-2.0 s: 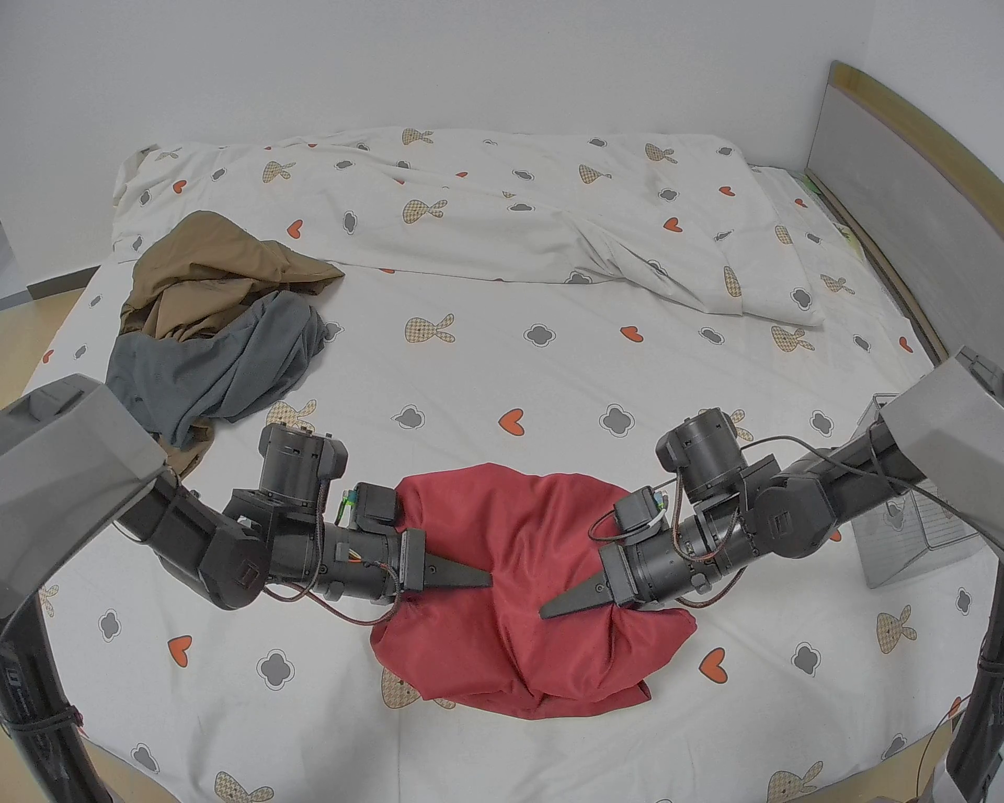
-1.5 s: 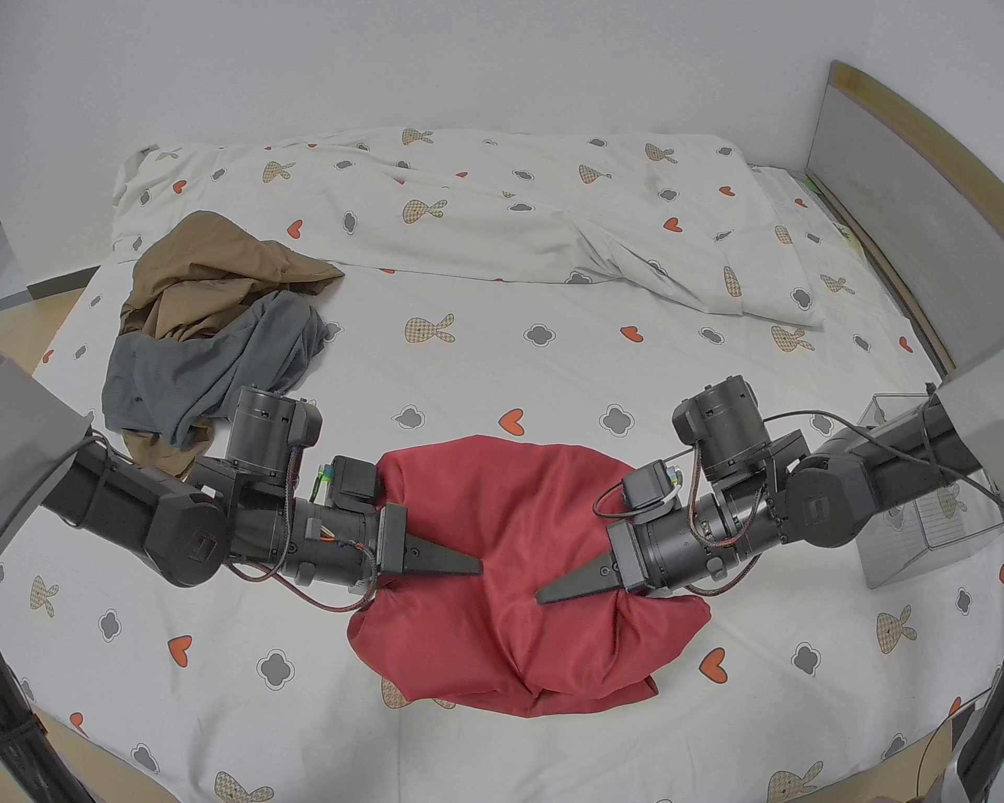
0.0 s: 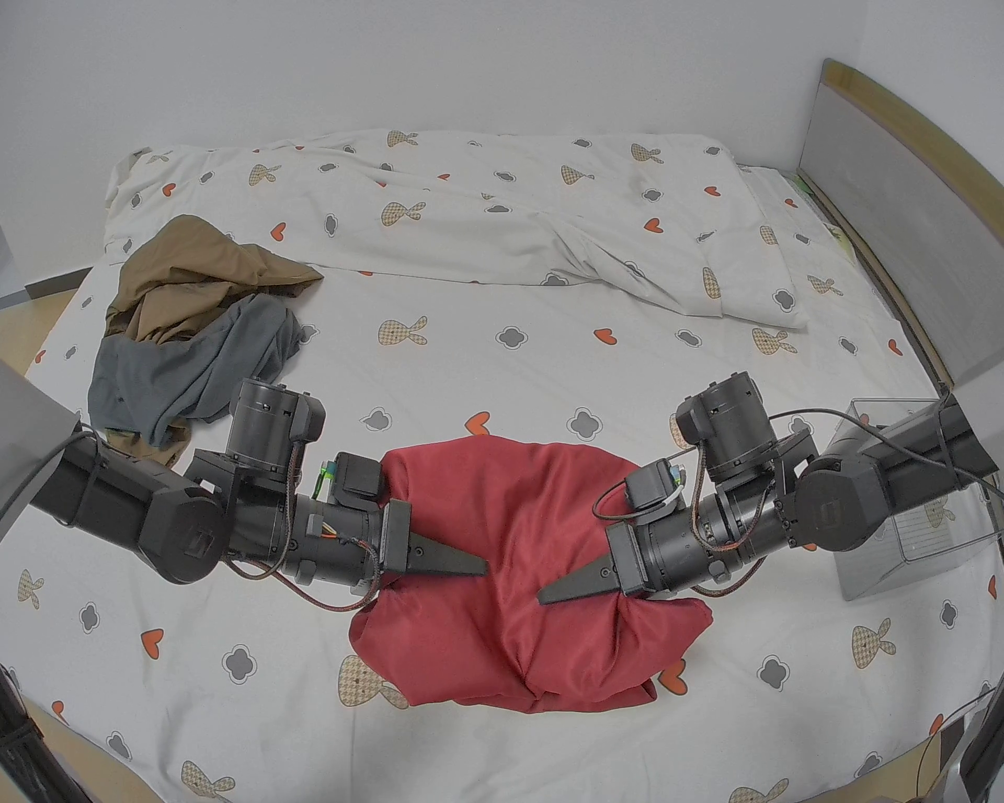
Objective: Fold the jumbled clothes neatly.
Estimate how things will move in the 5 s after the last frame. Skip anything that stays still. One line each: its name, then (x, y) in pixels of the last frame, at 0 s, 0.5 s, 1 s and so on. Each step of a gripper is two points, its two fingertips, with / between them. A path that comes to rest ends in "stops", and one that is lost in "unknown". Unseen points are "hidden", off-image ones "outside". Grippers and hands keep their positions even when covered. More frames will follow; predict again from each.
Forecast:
red garment: (524, 577) (530, 575) (535, 572) (541, 565) (550, 555) (558, 545) stops
gray storage box: (919, 496) (874, 504) (830, 511) (802, 513) (799, 514) (796, 516) (788, 478) (780, 456) (780, 460) (790, 496) (791, 517)
robot's left gripper: (478, 565)/(485, 562) (487, 567)/(494, 563) (493, 563)/(500, 560) (501, 539)/(508, 534) (514, 525)/(522, 519) stops
robot's right gripper: (541, 590)/(549, 590) (542, 587)/(549, 588) (542, 588)/(550, 589) (558, 584)/(566, 585) (572, 562)/(580, 563) (581, 557)/(589, 558) (583, 556)/(590, 557) stops

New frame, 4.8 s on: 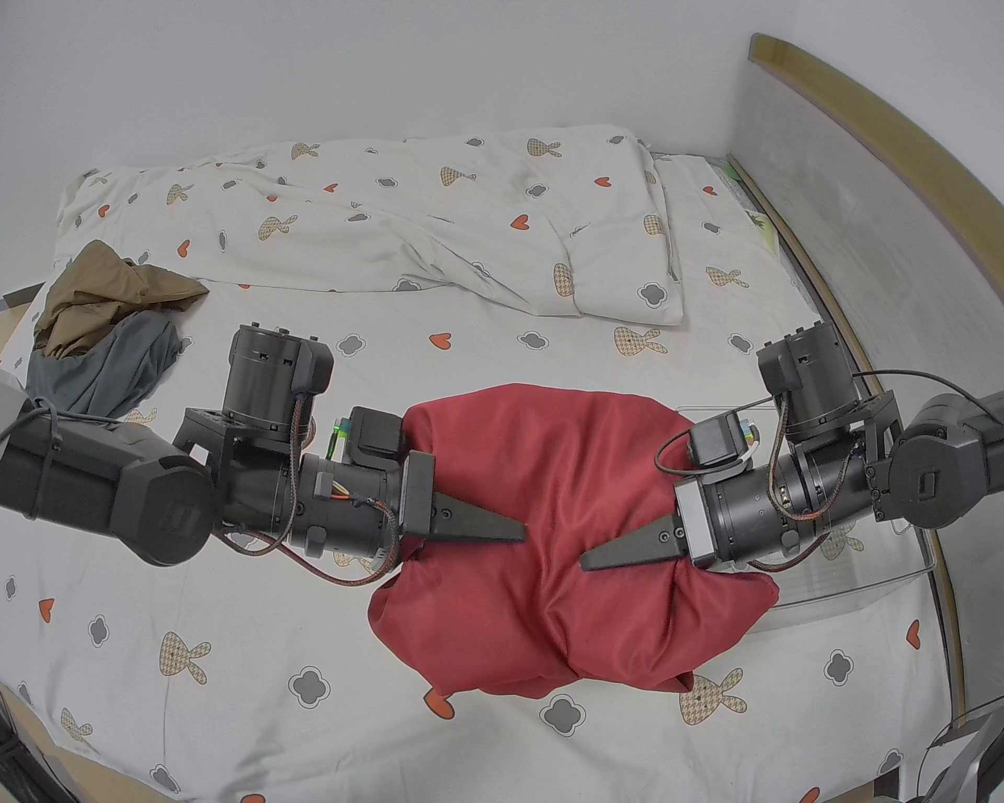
red garment: (563, 543) (567, 541) (579, 533) (606, 523) (643, 515) (681, 509) (713, 511) (725, 519) (722, 526) (715, 526) (709, 527)
gray storage box: (795, 516) (787, 519) (751, 526) (722, 532) (719, 535) stops
robot's left gripper: (515, 532)/(523, 527) (516, 531)/(524, 525) (518, 528)/(526, 522) (542, 507)/(550, 502) (598, 483)/(607, 477) (650, 505)/(660, 499) (691, 494)/(701, 488) (701, 508)/(710, 503) (689, 519)/(697, 515) (683, 528)/(692, 524) (662, 538)/(717, 511)
robot's right gripper: (585, 554)/(592, 556) (592, 546)/(599, 547) (606, 532)/(613, 534) (636, 503)/(642, 506) (676, 471)/(681, 475) (720, 476)/(724, 480) (758, 473)/(762, 478) (768, 482)/(772, 486) (746, 497)/(751, 500) (739, 507)/(743, 510) (726, 499)/(750, 515)

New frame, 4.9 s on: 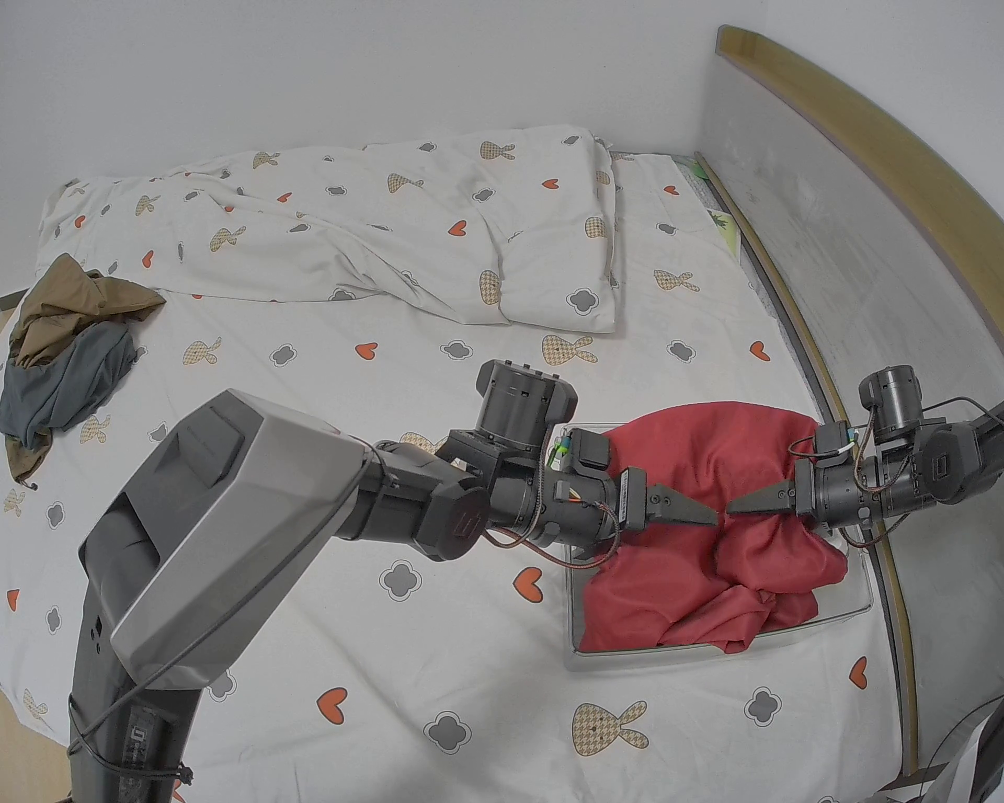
robot's left gripper: (664, 538)/(712, 514) (669, 526)/(732, 499) (636, 522)/(714, 513) (632, 491)/(715, 490) (615, 494)/(703, 498) (602, 468)/(693, 474) (599, 420)/(702, 423) (641, 444)/(739, 450) (614, 448)/(697, 449) (618, 480)/(697, 484) (626, 473)/(707, 476)
robot's right gripper: (731, 502)/(746, 513) (721, 499)/(755, 521) (723, 498)/(756, 520) (729, 502)/(762, 524) (735, 502)/(767, 524) (736, 501)/(768, 524) (736, 501)/(768, 523) (736, 506)/(768, 528) (756, 510)/(788, 533) (807, 502)/(838, 526) (813, 471)/(841, 493)

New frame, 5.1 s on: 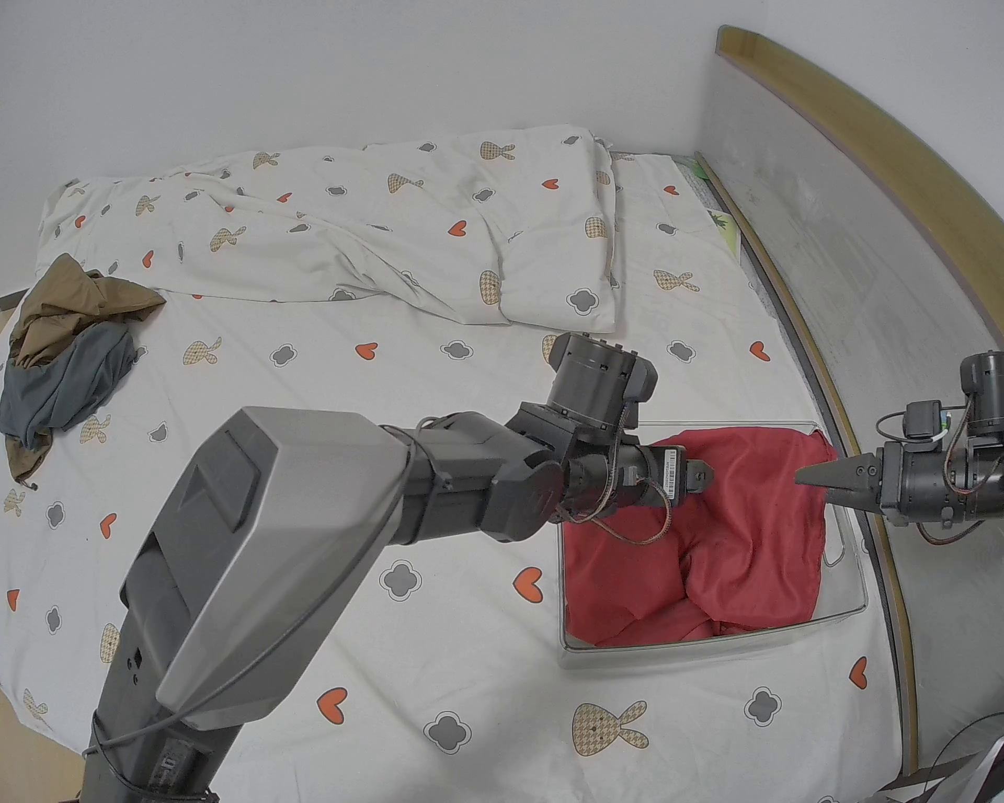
robot's left gripper: (627, 469)/(708, 470) (643, 502)/(733, 509) (643, 567)/(728, 581) (639, 576)/(722, 589) (680, 518)/(780, 527) (504, 474)/(636, 488) (109, 588)/(197, 630) (29, 629)/(89, 644) (26, 663)/(87, 683) (41, 671)/(109, 706) (49, 674)/(120, 716)
robot's right gripper: (801, 471)/(830, 493) (762, 460)/(795, 485) (766, 466)/(798, 493) (767, 462)/(797, 490) (790, 441)/(815, 469) (872, 534)/(876, 535) (881, 774)/(891, 704) outside/(914, 719) outside/(918, 718) (905, 743)/(954, 671) (913, 724)/(969, 658)

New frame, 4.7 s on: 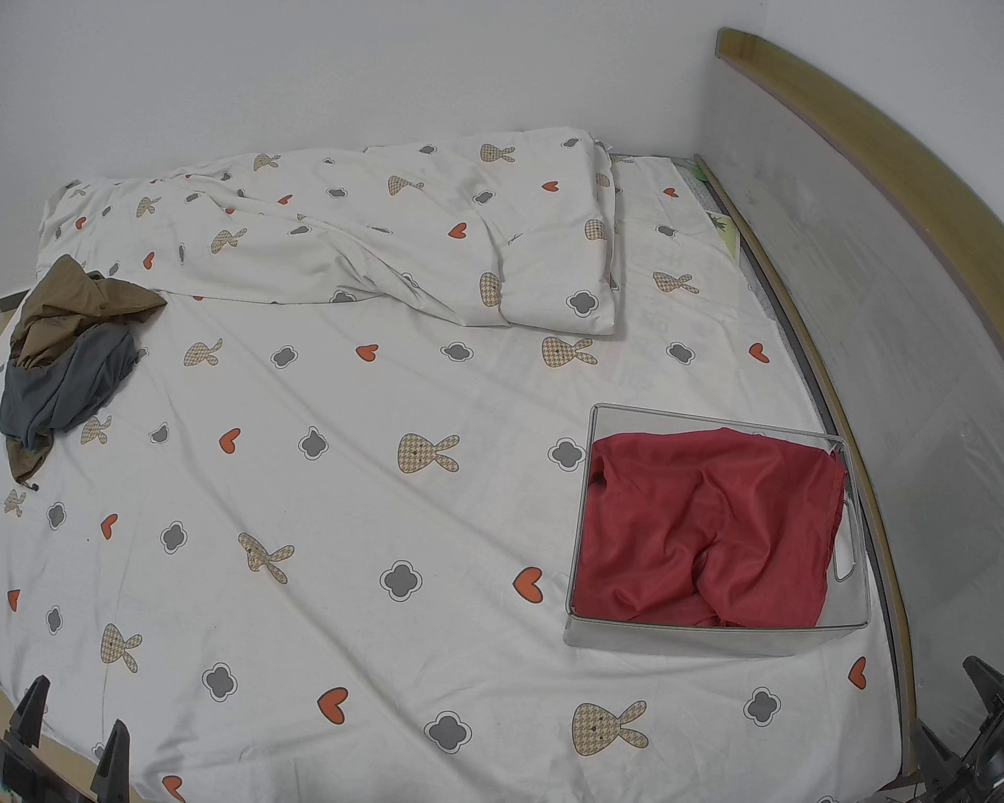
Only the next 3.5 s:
robot's right gripper: (917, 720)/(967, 660) (931, 698)/(982, 651) (952, 667)/(1003, 632) stops

